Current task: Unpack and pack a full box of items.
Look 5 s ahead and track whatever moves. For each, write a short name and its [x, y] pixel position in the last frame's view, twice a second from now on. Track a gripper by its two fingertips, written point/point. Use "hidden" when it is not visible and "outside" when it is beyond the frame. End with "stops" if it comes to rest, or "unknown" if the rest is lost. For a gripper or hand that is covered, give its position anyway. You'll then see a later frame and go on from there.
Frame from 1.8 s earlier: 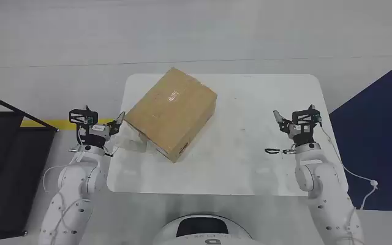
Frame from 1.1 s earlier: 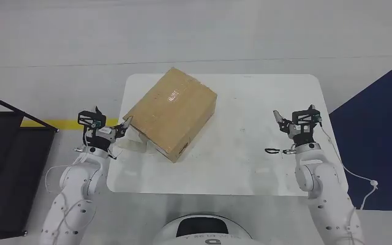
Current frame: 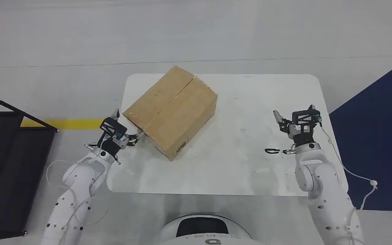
brown cardboard box: [171, 113] [169, 110] [169, 110] [169, 110] [169, 109] [169, 108] stops
robot's left gripper: [116, 108]/[148, 130] [92, 93]/[131, 109] [60, 72]/[107, 84] [93, 86]/[126, 108] [101, 96]/[130, 124] [109, 90]/[136, 117] [100, 75]/[131, 102] [93, 86]/[121, 113] [113, 85]/[135, 111] [97, 63]/[129, 89] [89, 55]/[122, 76]

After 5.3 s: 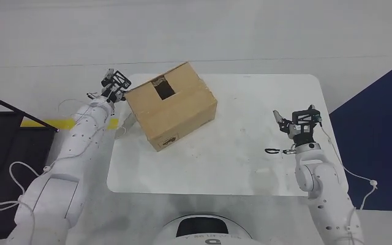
brown cardboard box: [171, 107] [176, 113] [178, 114] stops
robot's left gripper: [108, 69]/[135, 91] [123, 84]/[142, 111] [91, 82]/[123, 102] [138, 82]/[165, 110] [151, 85]/[171, 113] [163, 75]/[188, 108] [200, 96]/[214, 129] [115, 66]/[160, 92] [60, 103]/[104, 110] stops
robot's right gripper: [270, 113]/[309, 106] [269, 113]/[309, 106] [270, 113]/[309, 106] [270, 113]/[309, 106] [269, 113]/[309, 106] [270, 113]/[309, 106] [269, 113]/[309, 106] [269, 113]/[309, 106] [251, 108]/[286, 97] [188, 122]/[210, 94] [169, 131]/[186, 107]

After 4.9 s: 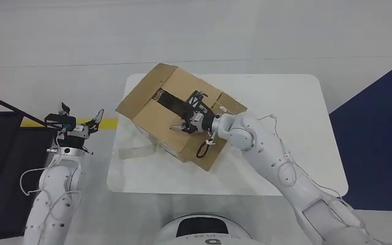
brown cardboard box: [179, 115] [178, 116] [177, 118] [177, 121] [176, 123] [176, 125] [176, 126] [176, 126] stops
robot's left gripper: [60, 103]/[104, 110] [60, 103]/[104, 110] [60, 103]/[104, 110] [60, 103]/[104, 110] [60, 89]/[108, 96] [94, 84]/[130, 99] [96, 89]/[124, 118] [88, 101]/[116, 132] [96, 92]/[130, 113] [100, 120]/[122, 149] [101, 123]/[125, 150]
robot's right gripper: [170, 132]/[187, 106] [166, 130]/[179, 112] [167, 143]/[169, 121] [164, 169]/[161, 134] [165, 174]/[160, 137] [164, 177]/[158, 139] [165, 178]/[157, 140] [169, 176]/[163, 136] [172, 192]/[159, 152] [173, 175]/[167, 136] [173, 141]/[183, 105]

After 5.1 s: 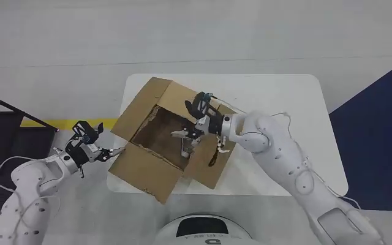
brown cardboard box: [176, 129] [176, 129] [176, 129] [178, 127] [182, 124] stops
slim metallic pen: [183, 135] [183, 135] [183, 134] [185, 130] [187, 127] stops
clear plastic bottle: [194, 138] [194, 138] [194, 138] [197, 135] [202, 131] stops
robot's left gripper: [101, 122]/[125, 150] [91, 114]/[119, 140] stops
robot's right gripper: [172, 139]/[185, 105] [171, 128]/[192, 97] [187, 124]/[207, 96] [196, 108]/[220, 82] [205, 77]/[236, 54] [212, 85]/[237, 69] [184, 79]/[212, 56] [179, 106]/[195, 75] [179, 128]/[188, 107] [185, 126]/[195, 112] [187, 122]/[194, 114]

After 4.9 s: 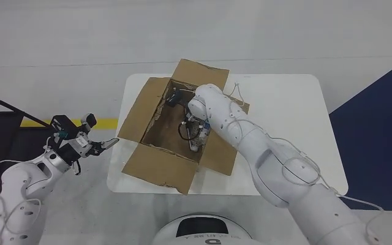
robot's right gripper: [186, 123]/[194, 114] [187, 123]/[193, 118] [185, 116]/[185, 115] [184, 113]/[185, 112] [176, 105]/[176, 105] [189, 110]/[189, 109] [191, 108]/[192, 108] [283, 114]/[284, 114] [284, 122]/[285, 122] [279, 124]/[280, 124] [276, 127]/[276, 127]

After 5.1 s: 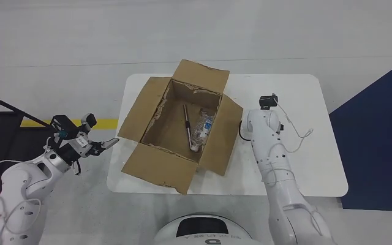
slim metallic pen: [187, 127] [187, 127] [187, 127] [187, 127] [187, 127] [187, 127] [187, 127] [187, 126] [186, 126] [185, 125] [182, 108]
robot's right gripper: [273, 127]/[278, 127] [264, 119]/[281, 120] [244, 98]/[269, 95] [216, 97]/[254, 84] [176, 108]/[204, 80] [174, 111]/[202, 85] [175, 126]/[188, 116] [179, 127]/[191, 120] [186, 128]/[191, 124] [180, 120]/[181, 119] [177, 107]/[178, 106]

